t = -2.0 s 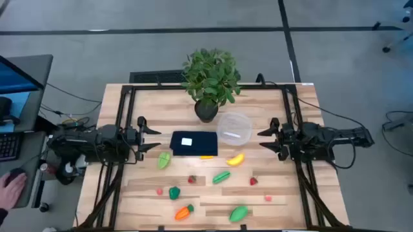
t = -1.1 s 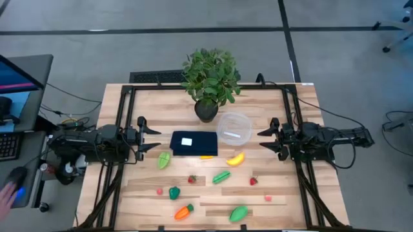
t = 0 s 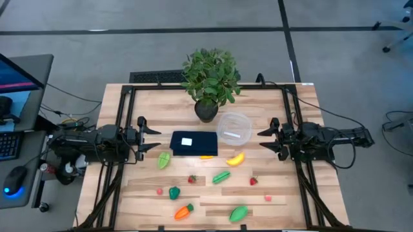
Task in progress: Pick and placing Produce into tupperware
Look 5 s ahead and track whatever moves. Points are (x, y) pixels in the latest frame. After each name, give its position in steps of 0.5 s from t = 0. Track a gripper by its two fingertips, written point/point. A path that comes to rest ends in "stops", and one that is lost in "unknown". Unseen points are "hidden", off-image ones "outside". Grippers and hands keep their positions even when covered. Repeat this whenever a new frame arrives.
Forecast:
robot's left gripper: (161, 134)/(161, 143) (161, 134)/(161, 143) (161, 134)/(161, 143) (161, 133)/(161, 142) (162, 132)/(161, 139) (160, 126)/(160, 129) (160, 125)/(160, 128) (161, 128)/(160, 131) (162, 133)/(160, 136) stops
robot's right gripper: (259, 143)/(257, 135) (259, 143)/(257, 135) (259, 143)/(257, 135) (260, 140)/(258, 132) (271, 127)/(265, 124) (270, 127)/(265, 123) (266, 125)/(262, 122) (262, 124)/(259, 122) (261, 144)/(256, 140) (260, 171)/(260, 170) (260, 169)/(260, 165)

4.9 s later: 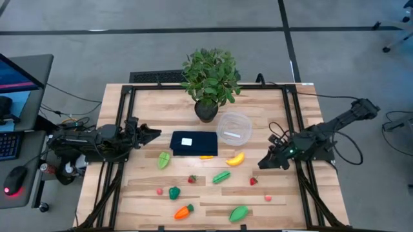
robot's right gripper: (259, 168)/(258, 165) (263, 166)/(267, 160) (266, 178)/(271, 171) (267, 188)/(266, 178) (272, 194)/(272, 184) (270, 202)/(270, 192) (268, 202)/(269, 192) (267, 201)/(268, 192) (268, 199)/(268, 194) (264, 197)/(265, 193) (250, 177)/(251, 173)

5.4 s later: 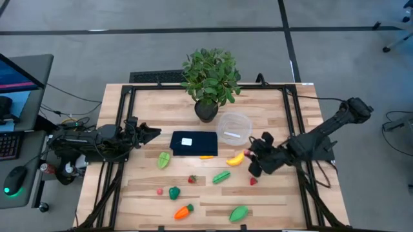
small pink toy fruit: (247, 153) hidden hidden hidden hidden hidden (241, 122) stops
robot's left gripper: (161, 130)/(160, 133) (161, 130)/(160, 133) (161, 129)/(160, 132) (161, 127)/(160, 130) (161, 127)/(160, 130) (161, 127)/(160, 130) (161, 128)/(160, 131) (162, 142)/(160, 145) (159, 150)/(160, 153) (158, 156)/(160, 161) (157, 159)/(161, 165)
robot's right gripper: (244, 153)/(246, 149) (241, 131)/(244, 127) (239, 129)/(242, 125) (239, 125)/(242, 122) (240, 124)/(243, 121) (238, 125)/(243, 120) (237, 136)/(241, 129) (251, 156)/(253, 149) (255, 163)/(257, 156) (260, 166)/(262, 160) (260, 164)/(262, 159)

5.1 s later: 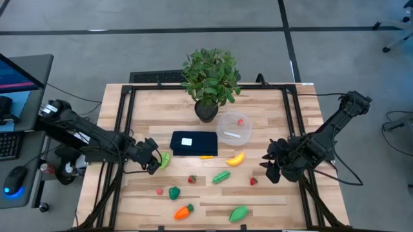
robot's left gripper: (157, 160)/(161, 165) (159, 153)/(164, 157) (156, 152)/(162, 156) (158, 154)/(164, 159) (156, 155)/(162, 161) (159, 160)/(166, 166) (161, 161)/(167, 167) (162, 157)/(168, 163) (162, 157)/(169, 163) (164, 158)/(168, 161) (166, 158)/(170, 162)

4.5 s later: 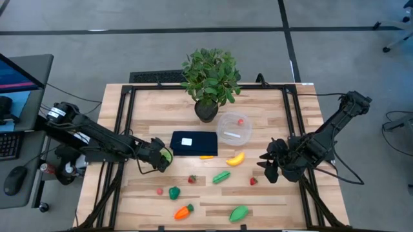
light green toy cabbage: (166, 157) (168, 157) (176, 157) (184, 157) (191, 147) (205, 143) (231, 140) (238, 131) (235, 130) stops
robot's left gripper: (164, 158)/(168, 161) (166, 158)/(170, 162) (171, 159)/(173, 163) (183, 157)/(184, 162) (190, 145)/(192, 150) (202, 138)/(203, 144) (232, 138)/(233, 144) (237, 128)/(240, 133) (231, 129)/(233, 134) stops
robot's right gripper: (257, 163)/(260, 158) (257, 163)/(260, 158) (257, 163)/(260, 158) (257, 163)/(259, 158) (258, 165)/(260, 159) (257, 166)/(259, 160) (257, 170)/(258, 164) (261, 175)/(262, 169) stops

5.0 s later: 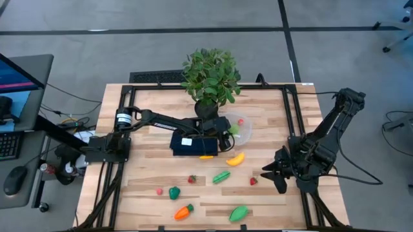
robot's left gripper: (229, 127)/(231, 133) (229, 132)/(231, 138) (211, 137)/(212, 145) (187, 140)/(188, 147) (169, 132)/(172, 138) (166, 126)/(170, 133) stops
robot's right gripper: (261, 175)/(262, 169) (261, 175)/(263, 169) (263, 170)/(265, 164) (266, 178)/(268, 171) (257, 188)/(260, 183) (254, 189)/(260, 183) (250, 185)/(258, 179) (251, 182)/(259, 177) stops

